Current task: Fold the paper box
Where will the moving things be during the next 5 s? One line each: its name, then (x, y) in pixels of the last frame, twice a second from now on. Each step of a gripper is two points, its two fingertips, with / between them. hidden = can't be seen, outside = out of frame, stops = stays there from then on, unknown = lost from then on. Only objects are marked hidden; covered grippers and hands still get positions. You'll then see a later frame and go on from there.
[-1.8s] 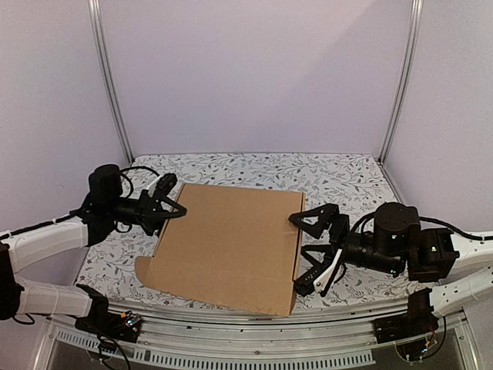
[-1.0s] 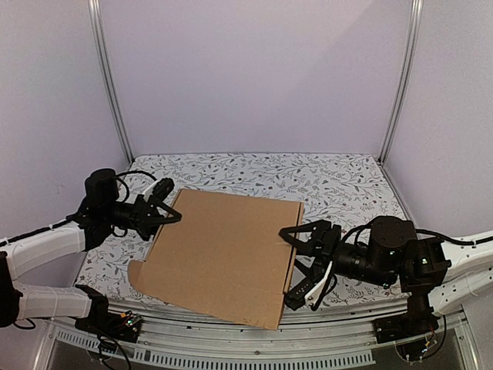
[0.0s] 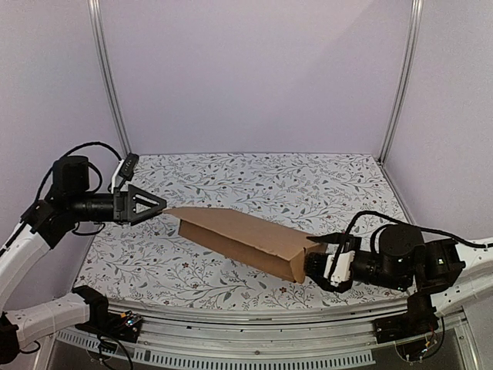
brown cardboard box: (246, 242) (244, 244) (241, 249) stops
robot's left gripper: (162, 210)/(165, 204) (148, 204)/(157, 203) (151, 209)/(164, 208) (166, 221)/(177, 224) (171, 221)/(179, 224) (178, 223)/(179, 224) (181, 219)/(181, 219) stops
robot's right gripper: (301, 268)/(307, 238) (295, 273)/(300, 249) (287, 281)/(288, 260) (288, 280)/(289, 259) (288, 280)/(290, 259) (288, 281)/(290, 261) (285, 284)/(288, 262) stops

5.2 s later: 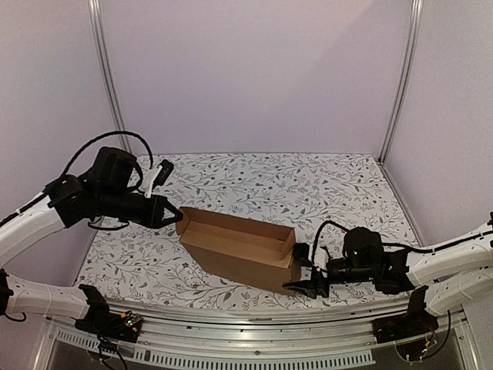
brown cardboard box: (241, 249) (242, 248) (243, 248) (244, 248) (246, 248) (247, 248) (246, 248) (247, 248) (250, 250) (253, 250) (256, 249)
robot's left gripper: (182, 218)/(182, 218) (184, 217)/(184, 217) (185, 218)/(185, 218) (186, 218)/(187, 218) (187, 218)/(188, 218) (190, 218)/(190, 218) (188, 217)/(188, 217) (187, 218)/(188, 218) (192, 221)/(193, 221) (195, 227)/(196, 227) (202, 224)/(203, 224)
robot's right gripper: (284, 285)/(288, 263) (284, 285)/(288, 263) (284, 285)/(289, 263) (286, 283)/(291, 261) (288, 282)/(293, 260) (288, 282)/(294, 261) (288, 281)/(294, 260) (288, 281)/(294, 260) (290, 282)/(298, 260) (293, 276)/(305, 254) (295, 270)/(312, 242)

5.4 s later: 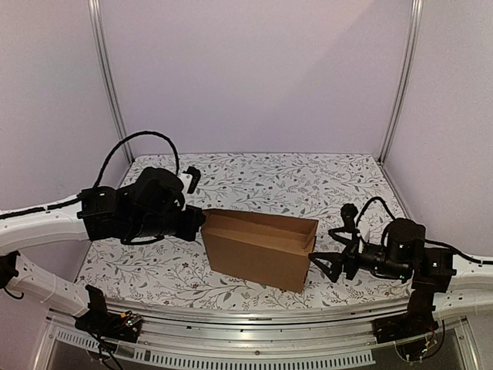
brown cardboard box: (259, 248) (256, 242) (253, 236) stops
robot's left gripper: (204, 221)/(204, 221) (199, 220)/(199, 220) (192, 221)/(192, 221) stops
robot's right gripper: (310, 255)/(329, 233) (309, 229)/(333, 213) (291, 213)/(321, 204) (292, 209)/(316, 202) (297, 208)/(312, 203) (298, 208)/(312, 203) (290, 203)/(308, 198) (286, 206)/(303, 201) (289, 207)/(302, 203) (296, 206)/(306, 203) (299, 207)/(308, 204)

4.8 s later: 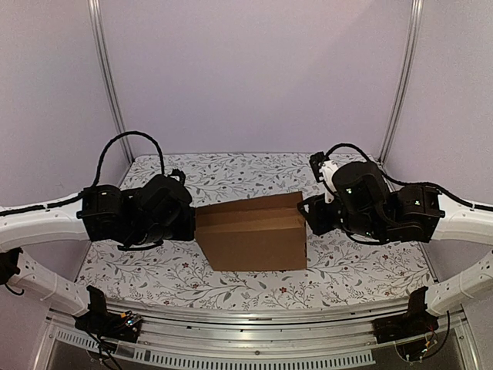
brown cardboard box: (253, 234) (253, 234) (253, 237) (252, 238) (251, 238) (247, 239) (243, 241) (243, 243) (245, 244) stops
robot's right gripper: (299, 206)/(308, 203) (302, 210)/(305, 209) (307, 219)/(308, 219) (306, 220)/(306, 220) (303, 220)/(303, 220) (298, 221)/(298, 221) (293, 232)/(293, 232) (279, 238)/(296, 235) (275, 231)/(301, 221) (258, 196)/(258, 195) (246, 221)/(246, 220)

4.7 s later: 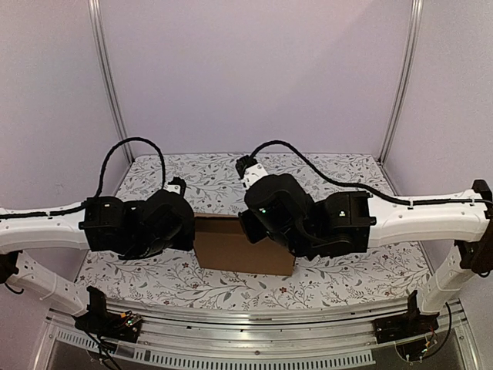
robot's left gripper: (190, 228)/(190, 228) (190, 229)/(208, 232) (186, 230)/(209, 240) (197, 206)/(197, 206) (204, 231)/(204, 231) (199, 242)/(200, 242) (197, 246)/(197, 246) (204, 201)/(204, 201) (218, 215)/(218, 215) stops
robot's right gripper: (248, 201)/(248, 201) (246, 224)/(246, 224) (245, 225)/(245, 225) (245, 225)/(246, 225) (246, 227)/(246, 227) (250, 221)/(251, 221) (279, 204)/(279, 204) (285, 204)/(285, 204) (295, 210)/(295, 210) (297, 221)/(297, 221) (298, 194)/(298, 194)

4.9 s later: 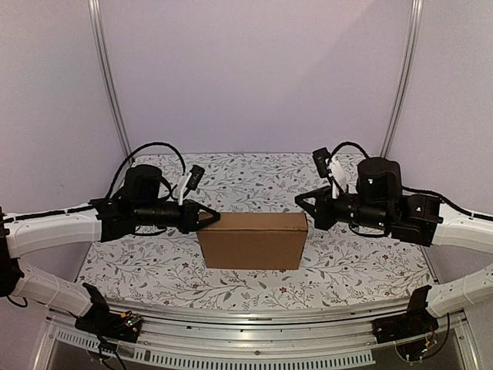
brown cardboard box: (252, 240) (250, 239) (250, 238) (248, 238) (247, 237) (247, 237) (246, 235) (246, 235) (246, 235) (244, 234) (242, 231)
robot's left gripper: (218, 216)/(218, 216) (218, 216)/(218, 216) (218, 216)/(218, 216) (218, 216)/(218, 216) (218, 216)/(218, 216) (217, 215)/(218, 215) (215, 213)/(218, 214) (186, 186)/(208, 190) (184, 201)/(199, 200) (196, 203)/(200, 203) (202, 214)/(204, 214)
robot's right gripper: (297, 199)/(297, 199) (295, 221)/(295, 221) (293, 198)/(293, 198) (254, 220)/(254, 219) (253, 218)/(253, 218) (245, 219)/(246, 219) (257, 219)/(260, 218) (281, 211)/(282, 211) (288, 267)/(288, 267) (281, 264)/(281, 264) (270, 238)/(270, 238)

